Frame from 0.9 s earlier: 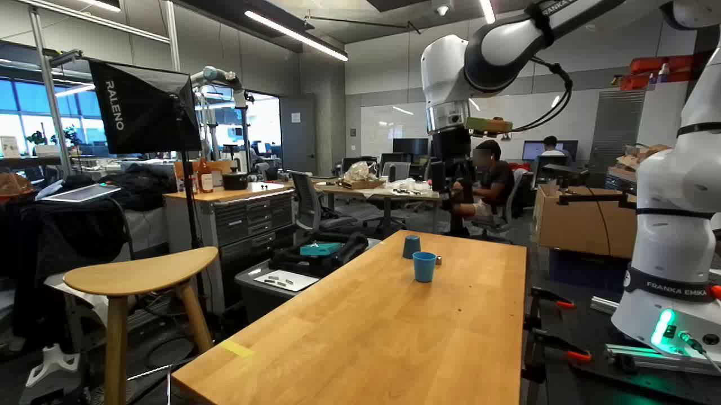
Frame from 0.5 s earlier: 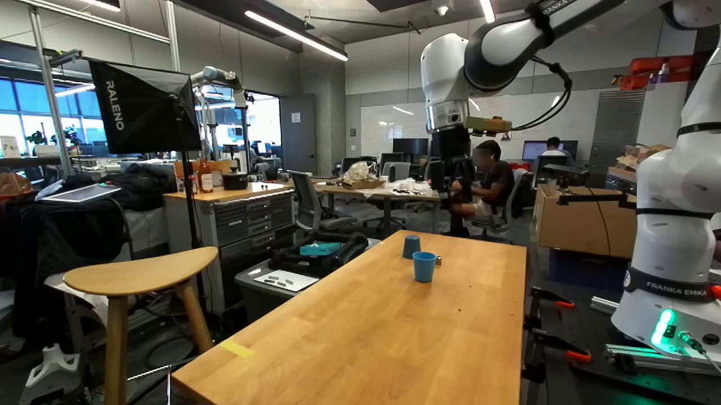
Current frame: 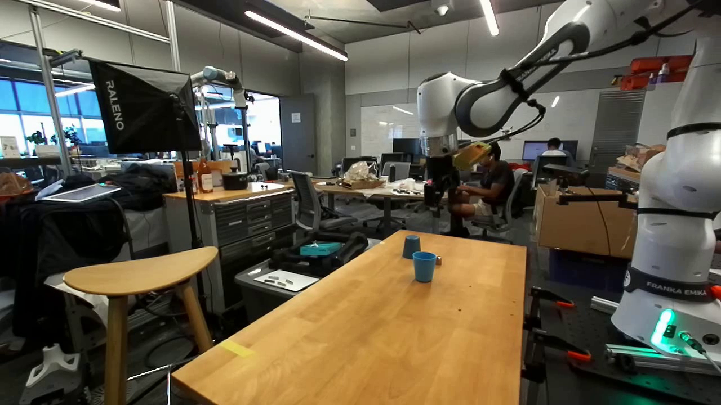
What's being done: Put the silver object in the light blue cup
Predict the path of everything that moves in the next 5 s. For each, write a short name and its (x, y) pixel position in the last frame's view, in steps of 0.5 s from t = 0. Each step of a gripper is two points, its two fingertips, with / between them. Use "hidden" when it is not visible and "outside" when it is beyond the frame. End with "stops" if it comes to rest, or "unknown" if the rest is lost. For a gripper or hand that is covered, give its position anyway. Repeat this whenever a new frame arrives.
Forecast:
small silver object: (437, 261) (437, 261) (437, 261) (437, 261) (437, 261) (437, 261) (437, 261) (437, 261) (433, 255) (426, 244) (426, 240)
gripper: (451, 203)/(437, 216) (467, 213)/(450, 225) (465, 222)/(449, 234) (462, 232)/(444, 242) (461, 248)/(441, 256) (454, 257)/(431, 261) (453, 260)/(431, 263) (446, 261)/(432, 262) (442, 262)/(434, 263) (431, 248)/(423, 250) (430, 242)/(422, 243)

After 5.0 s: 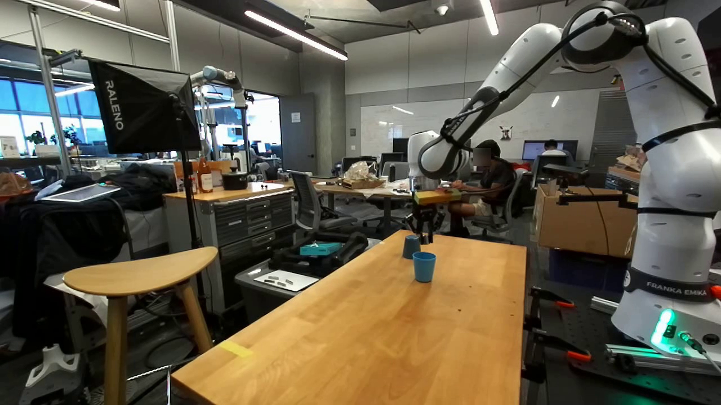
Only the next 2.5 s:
small silver object: (426, 240) (426, 250) (426, 255) hidden hidden hidden
gripper: (430, 242)/(422, 243) (430, 252)/(422, 253) (431, 261)/(423, 262) (433, 267)/(425, 268) (432, 256)/(415, 259) (422, 250)/(415, 251)

